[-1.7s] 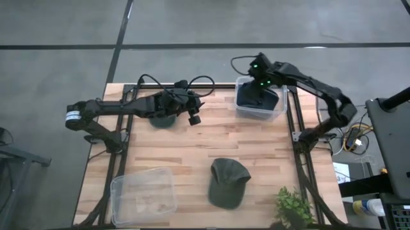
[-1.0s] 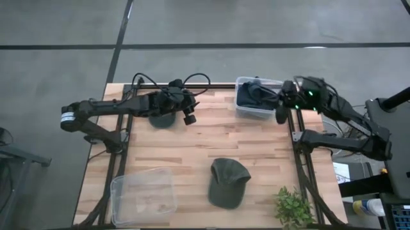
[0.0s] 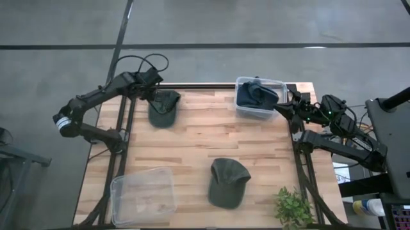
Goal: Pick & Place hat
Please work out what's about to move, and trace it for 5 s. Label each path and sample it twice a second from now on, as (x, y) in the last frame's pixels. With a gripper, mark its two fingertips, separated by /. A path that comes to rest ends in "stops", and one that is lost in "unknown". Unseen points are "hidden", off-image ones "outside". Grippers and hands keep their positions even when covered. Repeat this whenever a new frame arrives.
dark green baseball cap: (163, 109) (163, 109) (163, 109) (163, 109) (164, 109) (164, 108) (167, 102) (169, 97) (171, 88) (171, 82) (178, 80)
robot's left gripper: (145, 92)/(151, 94) (145, 107)/(150, 108) (148, 109)/(153, 109) (148, 108)/(153, 108) (149, 108)/(154, 108) (152, 113)/(157, 112) (154, 112)/(158, 111) (158, 112)/(158, 112) (158, 91)/(158, 91) (156, 87)/(156, 87) (163, 88)/(164, 88)
robot's right gripper: (272, 106)/(272, 106) (270, 106)/(270, 106) (269, 107)/(269, 107) (269, 107)/(269, 107) (269, 107)/(269, 107) (269, 107)/(269, 107) (269, 107)/(269, 107) (269, 107)/(269, 107) (270, 105)/(270, 105) (258, 103)/(258, 103) (244, 103)/(244, 103)

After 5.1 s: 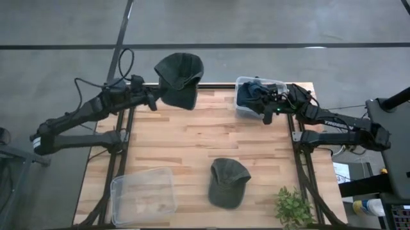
dark green baseball cap: (179, 80) (190, 70) (191, 66) (187, 65) (187, 64) (192, 67) (198, 69) (201, 71) (213, 108) (220, 137) (201, 146)
robot's left gripper: (166, 87)/(166, 87) (178, 80)/(178, 80) (179, 77)/(179, 77) (173, 75)/(173, 75) (173, 77)/(173, 77) (179, 80)/(179, 80) (182, 82)/(183, 83) (179, 88)/(180, 89) (167, 94)/(169, 95) (167, 97)/(169, 99) (167, 98)/(168, 100)
robot's right gripper: (242, 102)/(242, 102) (231, 97)/(231, 91) (213, 88)/(215, 82) (206, 87)/(208, 81) (207, 84)/(209, 78) (206, 81)/(209, 75) (209, 76)/(209, 76) (211, 77)/(211, 77) (220, 106)/(220, 106) (231, 139)/(231, 139) (210, 138)/(210, 138)

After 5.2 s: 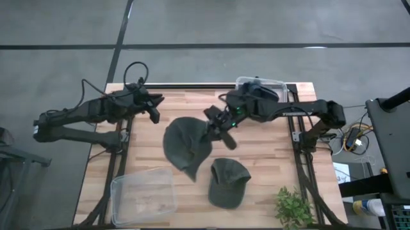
dark green baseball cap: (187, 146) (164, 157) (152, 176) (145, 167) (137, 157) (134, 140) (139, 113) (143, 86) (145, 82) (148, 79) (150, 76)
robot's left gripper: (162, 94)/(164, 96) (156, 98)/(157, 100) (132, 93)/(132, 95) (139, 101)/(139, 103) (143, 124)/(142, 127) (126, 120)/(125, 122) (131, 119)/(130, 121) (135, 111)/(135, 114) (140, 106)/(139, 109) (143, 105)/(144, 107) (143, 105)/(143, 107)
robot's right gripper: (199, 141)/(199, 141) (177, 151)/(177, 151) (165, 167)/(165, 166) (161, 174)/(161, 174) (152, 157)/(152, 157) (153, 129)/(153, 129) (160, 100)/(160, 99) (162, 93)/(162, 93) (164, 89)/(164, 89) (167, 87)/(167, 87) (168, 85)/(168, 84)

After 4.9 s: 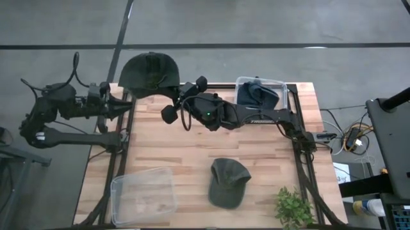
dark green baseball cap: (150, 76) (151, 74) (152, 73) (151, 73) (151, 74) (151, 74) (148, 80) (149, 83) (151, 95) (130, 122) (133, 148)
robot's left gripper: (142, 105)/(143, 107) (145, 104)/(145, 107) (145, 104)/(145, 107) (148, 99)/(149, 102) (147, 96)/(149, 99) (152, 94)/(153, 97) (154, 91)/(156, 93) (156, 93)/(156, 93) (149, 101)/(150, 101) (131, 130)/(131, 130) (128, 151)/(128, 152)
robot's right gripper: (168, 85)/(168, 85) (168, 85)/(168, 84) (171, 81)/(171, 81) (171, 82)/(171, 82) (171, 82)/(171, 82) (171, 83)/(171, 83) (168, 91)/(168, 91) (167, 93)/(167, 93) (177, 101)/(180, 96) (199, 100)/(203, 93) (204, 95)/(208, 90)

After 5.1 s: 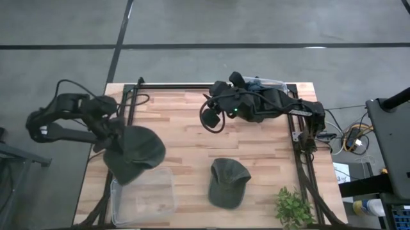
dark green baseball cap: (134, 153) (142, 173) (142, 190) (141, 197) (140, 196) (141, 196) (142, 197) stops
robot's left gripper: (129, 153)/(129, 153) (133, 169)/(133, 169) (132, 185)/(131, 185) (131, 192)/(131, 192) (131, 190)/(131, 191) (132, 190)/(132, 192) (133, 191)/(133, 193) (133, 191)/(133, 193) (132, 192)/(132, 193) (133, 190)/(132, 194) (132, 189)/(131, 197)

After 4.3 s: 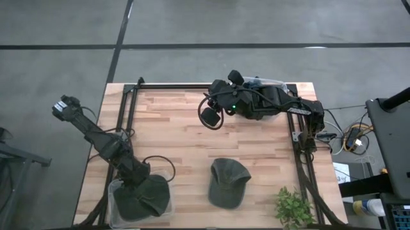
dark green baseball cap: (228, 183) (228, 183) (228, 183) (228, 183) (228, 183) (228, 183) (228, 183) (228, 183) (228, 183) (226, 182) (218, 174)
robot's left gripper: (132, 191)/(132, 194) (133, 189)/(132, 195) (135, 189)/(135, 197) (154, 147)/(155, 156) (154, 138)/(155, 147) (156, 140)/(157, 149) (157, 143)/(157, 152) (156, 145)/(155, 155) (155, 144)/(154, 154) (155, 144)/(154, 154) (154, 147)/(152, 158)
robot's right gripper: (205, 94)/(208, 89) (204, 94)/(208, 89) (205, 94)/(209, 89) (225, 137)/(226, 132) (242, 175)/(246, 171) (245, 188)/(251, 184) (240, 198)/(249, 194) (238, 195)/(246, 194) (235, 190)/(243, 190) (235, 188)/(235, 188) (228, 178)/(228, 178)

